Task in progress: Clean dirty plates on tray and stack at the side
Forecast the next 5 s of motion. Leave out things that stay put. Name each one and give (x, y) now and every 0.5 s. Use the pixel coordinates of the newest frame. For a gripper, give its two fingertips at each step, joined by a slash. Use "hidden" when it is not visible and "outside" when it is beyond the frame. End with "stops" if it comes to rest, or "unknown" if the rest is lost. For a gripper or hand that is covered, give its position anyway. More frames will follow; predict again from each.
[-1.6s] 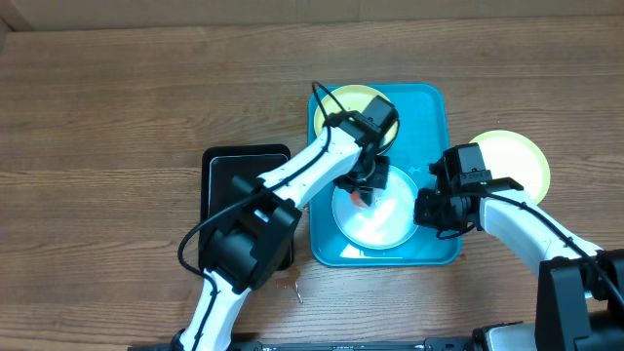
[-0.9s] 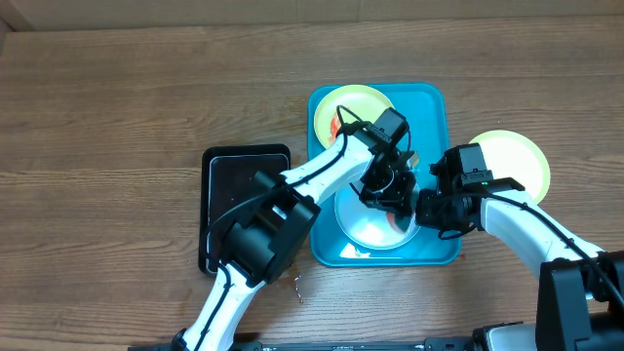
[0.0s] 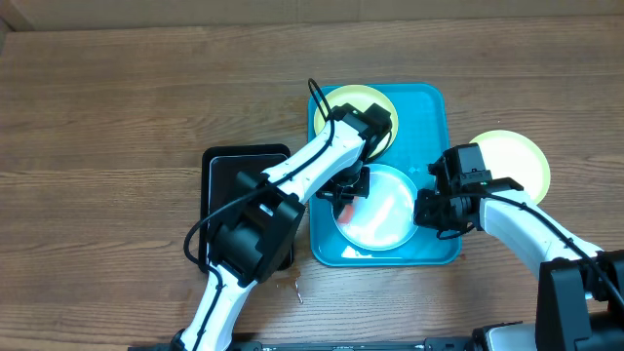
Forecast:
light blue plate: (375, 207) (375, 208) (375, 209) (377, 206) (368, 193) (297, 174) (273, 183) (262, 185) (266, 178) (274, 171) (283, 163)
green and orange sponge: (343, 207) (293, 183) (252, 175) (252, 214) stops
robot's left gripper: (336, 200)/(336, 200) (349, 174)/(349, 174) (244, 165)/(244, 165) (242, 209)/(252, 207) (184, 186)/(227, 166) (132, 183)/(180, 148) stops
robot's right gripper: (419, 217)/(419, 217) (419, 217)/(419, 217) (419, 219)/(419, 219) (419, 219)/(419, 219) (429, 189)/(429, 189) (333, 165)/(333, 165) (313, 170)/(313, 170) (302, 176)/(302, 176) (303, 172)/(304, 172) (301, 173)/(301, 173) (339, 151)/(339, 151)

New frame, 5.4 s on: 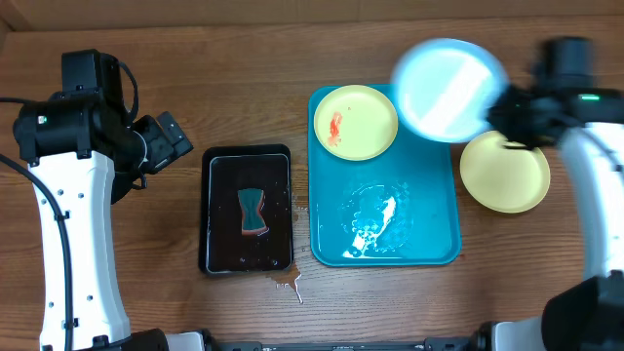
light blue plate: (449, 90) (507, 153) (505, 171) stops
yellow plate: (356, 122) (356, 122) (356, 122) (356, 122) (361, 129) (372, 148) (384, 167) (376, 188) (373, 195) stops
robot's left gripper: (132, 183)/(180, 148) (132, 183)/(180, 148) (132, 183)/(180, 148) (132, 183)/(180, 148) (132, 183)/(180, 148) (132, 182)/(180, 148) (132, 182)/(180, 148) (134, 181)/(181, 146) (207, 178)/(250, 163) (237, 208)/(261, 201) (251, 215)/(251, 215)
robot's right gripper: (505, 127)/(505, 127) (539, 186)/(539, 186) (517, 181)/(531, 196) (406, 109)/(433, 112) (399, 134)/(405, 134) (421, 135)/(421, 135) (429, 177)/(429, 177) (413, 206)/(426, 208) (421, 176)/(437, 179) (422, 180)/(438, 183) (423, 182)/(438, 185)

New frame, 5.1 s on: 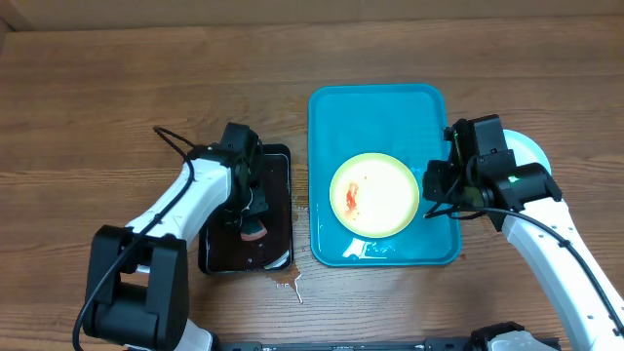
green and orange sponge: (253, 221) (241, 189) (240, 190) (240, 187) (239, 175) (239, 175) (272, 176) (354, 176) (360, 196) (340, 195) (356, 209)
robot's left gripper: (248, 217)/(249, 217) (237, 180)/(237, 180) (236, 180)/(236, 180) (237, 180)/(237, 180) (235, 164)/(236, 164) (235, 164)/(236, 164) (253, 160)/(254, 160) (361, 155)/(362, 155) (355, 192)/(355, 192) (332, 188)/(332, 188) (375, 205)/(375, 205)
robot's right gripper: (427, 181)/(440, 184) (441, 181)/(455, 184) (428, 188)/(441, 191) (422, 194)/(432, 197) (418, 194)/(427, 196) (409, 191)/(420, 193) (411, 203)/(411, 203) stops

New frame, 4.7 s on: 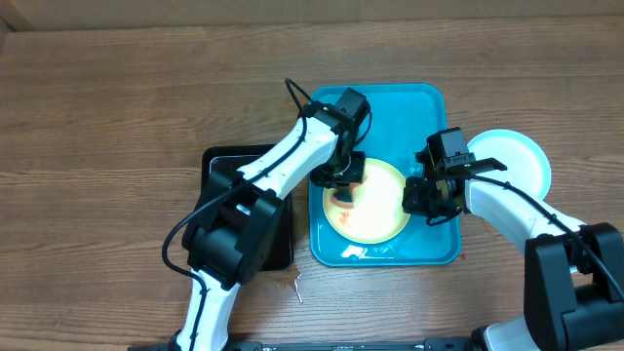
yellow plate: (367, 201) (369, 204) (366, 201) (370, 202) (371, 202) (368, 201) (368, 201) (368, 201) (371, 197) (345, 175) (297, 171)
green and orange sponge: (342, 192) (365, 220) (333, 202) (359, 196) (391, 211) (375, 221) (297, 191) (251, 194) (253, 223) stops
robot's left gripper: (348, 185)/(348, 185) (365, 219)/(365, 219) (323, 198)/(323, 198) (361, 181)/(362, 181) (398, 210)/(398, 210) (372, 217)/(372, 217) (314, 158)/(315, 158) (248, 186)/(249, 186) (236, 220)/(255, 214) (183, 176)/(228, 152) (130, 168)/(177, 133)
robot's right gripper: (410, 206)/(410, 206) (411, 207)/(411, 207) (409, 206)/(409, 206) (410, 206)/(410, 206) (413, 206)/(413, 206) (411, 205)/(411, 205) (411, 206)/(411, 206) (411, 207)/(412, 207) (414, 211)/(414, 211) (395, 164)/(395, 164) (327, 158)/(327, 158)

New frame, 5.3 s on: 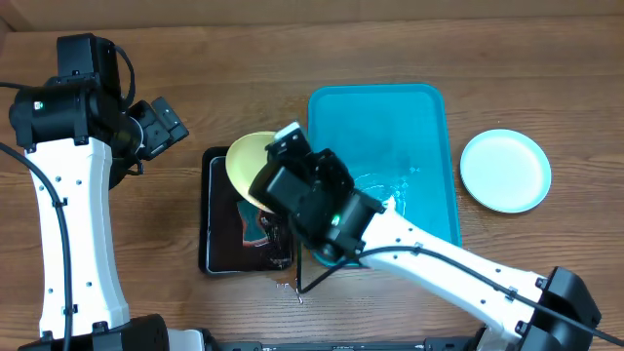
yellow plate: (272, 174) (270, 171) (269, 168) (263, 171) (256, 166) (268, 153) (291, 139) (344, 138) (445, 158) (505, 170) (506, 170)
robot's right gripper: (318, 159)/(318, 159) (310, 164)/(310, 164) (313, 162)/(313, 162) (306, 168)/(306, 168) (305, 159)/(305, 159) (298, 149)/(298, 149) (316, 157)/(316, 157) (442, 114)/(442, 114) (544, 188)/(545, 189) (528, 188)/(536, 200) (433, 149)/(465, 151)

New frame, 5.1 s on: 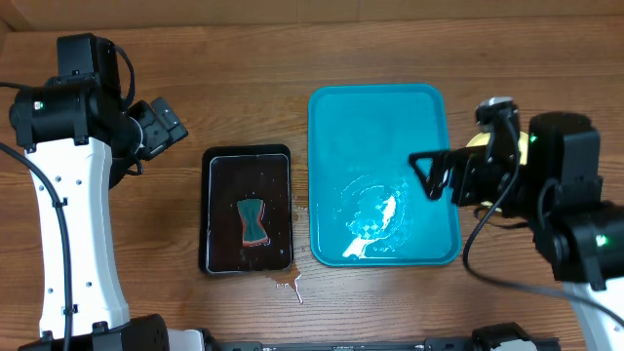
robot's left gripper: (125, 169)/(173, 134) (125, 169)/(173, 134) (125, 169)/(173, 134) (125, 169)/(172, 134) (125, 169)/(172, 134) (125, 169)/(172, 134) (125, 169)/(172, 134) (131, 117)/(193, 94) (145, 171)/(204, 162) (161, 206)/(212, 199) (172, 210)/(220, 203)
robot's right gripper: (411, 161)/(456, 156) (404, 164)/(449, 156) (495, 138)/(559, 137) (488, 184)/(543, 187) (474, 189)/(525, 190) (467, 194)/(516, 198) stops

